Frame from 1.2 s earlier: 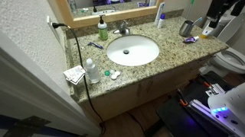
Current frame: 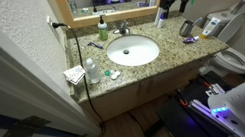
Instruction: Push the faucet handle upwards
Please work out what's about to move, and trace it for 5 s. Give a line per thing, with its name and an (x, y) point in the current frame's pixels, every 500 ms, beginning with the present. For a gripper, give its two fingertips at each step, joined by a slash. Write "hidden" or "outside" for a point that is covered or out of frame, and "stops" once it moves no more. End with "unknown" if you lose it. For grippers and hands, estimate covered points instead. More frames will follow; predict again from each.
robot gripper: (166, 19)/(181, 13) (155, 22)/(170, 17) (145, 25)/(158, 20) (139, 25)/(151, 21) (129, 25)/(141, 21) (126, 24)/(137, 22) (124, 25)/(135, 24) (123, 25)/(132, 26) (126, 26)/(129, 26) (127, 26)/(128, 26) (126, 24)/(127, 24)

